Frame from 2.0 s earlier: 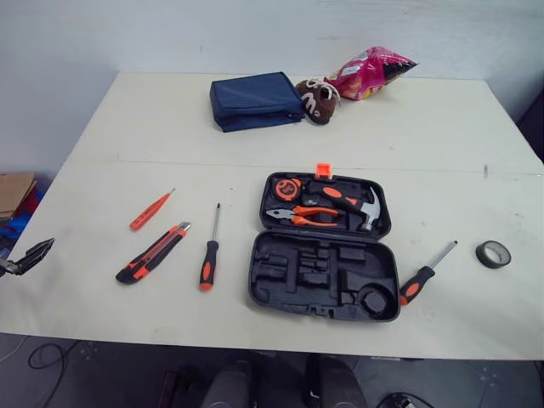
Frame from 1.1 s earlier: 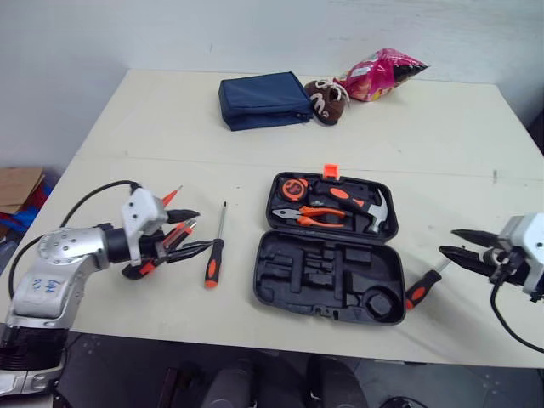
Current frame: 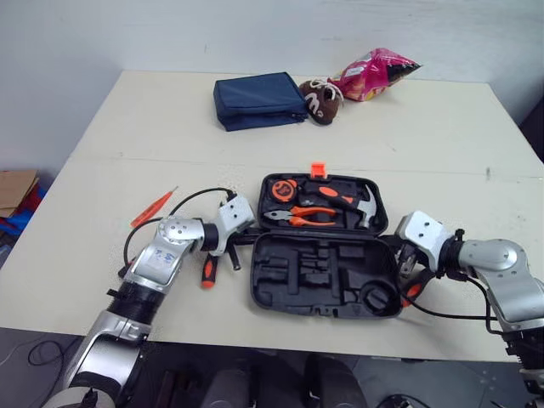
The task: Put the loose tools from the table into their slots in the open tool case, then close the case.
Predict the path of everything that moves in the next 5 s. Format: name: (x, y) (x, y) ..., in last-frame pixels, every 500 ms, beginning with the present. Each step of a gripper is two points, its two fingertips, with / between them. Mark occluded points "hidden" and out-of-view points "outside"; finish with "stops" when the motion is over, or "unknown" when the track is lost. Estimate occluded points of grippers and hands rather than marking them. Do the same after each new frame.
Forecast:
black and orange Phillips screwdriver: (212, 250) (212, 250) (201, 250) (201, 250) (201, 250) (201, 250) (201, 250) (203, 246) (214, 228) (225, 210) (259, 222)
left gripper: (267, 230)/(267, 236) (260, 229)/(259, 235) (194, 207)/(198, 212) (48, 188)/(82, 210) (24, 202)/(61, 223) (91, 236)/(112, 265) (156, 241)/(179, 268) (192, 255)/(215, 275) (201, 236)/(220, 253) (211, 218)/(224, 231) (244, 221)/(248, 237)
right gripper: (379, 238)/(377, 242) (375, 242)/(373, 247) (510, 243)/(498, 256) outside outside (491, 200)/(456, 236) (410, 211)/(389, 261) (397, 219)/(381, 269) (406, 225)/(390, 275) (415, 231)/(400, 281) (420, 237)/(405, 286)

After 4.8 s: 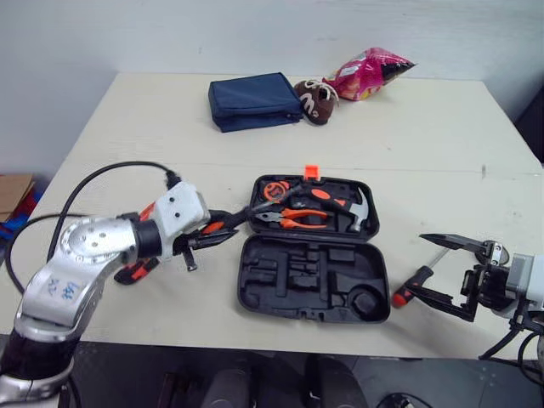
black and orange Phillips screwdriver: (246, 213) (277, 235) (303, 249) (305, 247) (305, 247) (307, 247) (309, 248) (306, 248) (303, 249) stops
left gripper: (232, 215)/(238, 231) (261, 231)/(262, 245) (285, 242)/(282, 254) (296, 241)/(293, 254) (309, 246)/(307, 258) (309, 235)/(309, 243) (312, 242)/(310, 249) (242, 218)/(250, 233) (173, 195)/(190, 218) (103, 171)/(130, 202) (66, 193)/(99, 218)
right gripper: (418, 235)/(405, 285) (422, 240)/(406, 287) (424, 242)/(408, 287) (411, 238)/(394, 283) (406, 233)/(389, 279) (406, 229)/(388, 275) (409, 235)/(390, 278) outside outside outside outside

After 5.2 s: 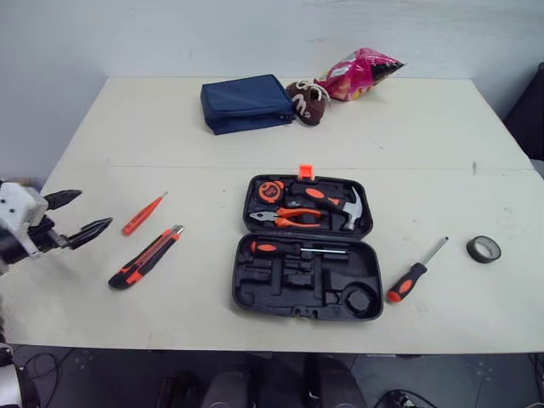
black and orange flathead screwdriver: (422, 275) (422, 275) (422, 275) (420, 271) (421, 252) (402, 245) (367, 251) (333, 258) (325, 262) (325, 265) (327, 266)
left gripper: (82, 191)/(113, 218) (185, 189)/(202, 229) (237, 199)/(248, 245) (248, 205)/(258, 253) (255, 209)/(263, 259) (254, 217)/(260, 268) (246, 224)/(253, 274) (239, 231)/(245, 281) (237, 231)/(244, 280) stops
right gripper: outside (432, 281)/(425, 284) (419, 278)/(410, 284) (411, 275)/(398, 282) (419, 263)/(405, 269) (406, 255)/(395, 262) (377, 255)/(370, 265) (348, 256)/(345, 267) (340, 258)/(339, 270) (345, 254)/(342, 270) (358, 240)/(351, 262)

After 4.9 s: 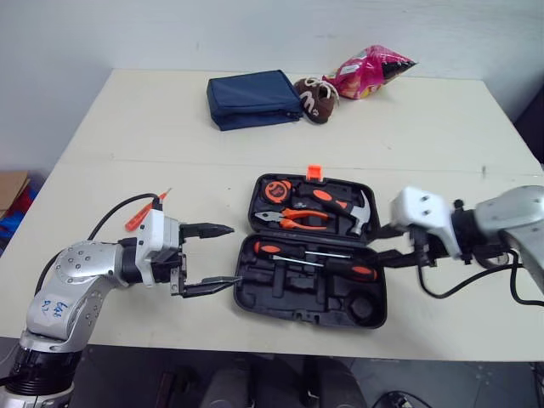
orange voltage tester pen: (148, 212) (148, 212) (148, 212) (148, 212) (148, 212) (148, 212) (148, 212) (148, 212) (148, 212) (145, 212) (209, 233)
left gripper: (235, 229)/(242, 278) (241, 223)/(248, 271) (212, 215)/(223, 260) (182, 207)/(198, 249) (152, 199)/(173, 237) (26, 225)/(58, 252) (27, 216)/(63, 240) (76, 212)/(108, 229) (117, 208)/(146, 223) (138, 211)/(150, 218) (202, 227)/(203, 240)
right gripper: (366, 235)/(358, 262) (325, 256)/(323, 264) (362, 243)/(354, 259) (399, 229)/(385, 254) (436, 216)/(416, 249) outside (542, 225)/(515, 268) (462, 197)/(433, 240) (398, 203)/(374, 251) (386, 210)/(363, 260) (381, 221)/(364, 273)

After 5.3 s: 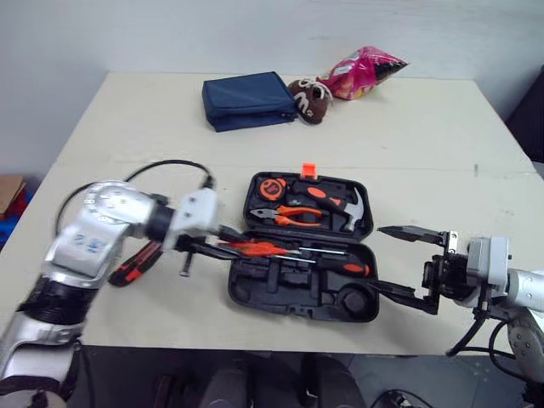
orange voltage tester pen: (258, 249) (276, 266) stops
left gripper: (248, 239)/(243, 257) (271, 259)/(269, 272) (270, 260)/(268, 273) (269, 261)/(268, 273) (273, 256)/(270, 271) (281, 261)/(278, 272) (287, 270)/(285, 275) (287, 266)/(285, 271) (284, 260)/(282, 267) (239, 246)/(244, 258) (57, 185)/(91, 214)
right gripper: (377, 229)/(366, 282) (369, 238)/(359, 291) (372, 251)/(363, 302) (375, 253)/(365, 304) (375, 250)/(364, 299) (371, 241)/(359, 292) (369, 237)/(355, 288) (370, 243)/(358, 292) (380, 244)/(367, 292) (398, 242)/(382, 289) outside

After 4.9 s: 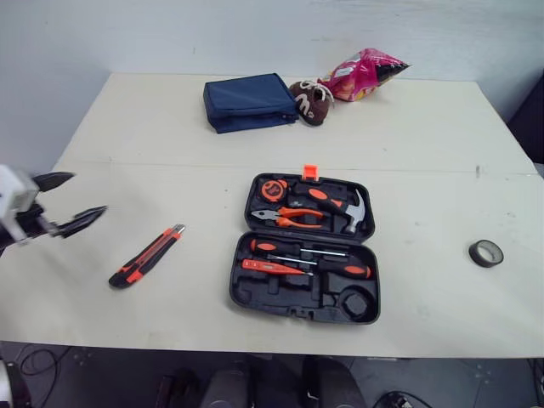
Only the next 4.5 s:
black and orange utility knife: (149, 255) (149, 255) (149, 255) (149, 255) (176, 244) (256, 269) (280, 289) (284, 295) stops
left gripper: (75, 174)/(108, 207) (53, 210)/(85, 233) (87, 229)/(114, 251) (126, 246)/(151, 267) (172, 240)/(184, 258) (244, 266)/(243, 284) (271, 286)/(268, 302) (281, 291)/(279, 304) (289, 290)/(287, 299) (297, 288)/(295, 294)
right gripper: outside (542, 228)/(504, 269) (490, 231)/(458, 277) (400, 236)/(382, 290) (404, 257)/(389, 308) (412, 270)/(401, 320) (407, 278)/(397, 329) (402, 281)/(392, 332) (399, 281)/(387, 332) (397, 282)/(383, 332)

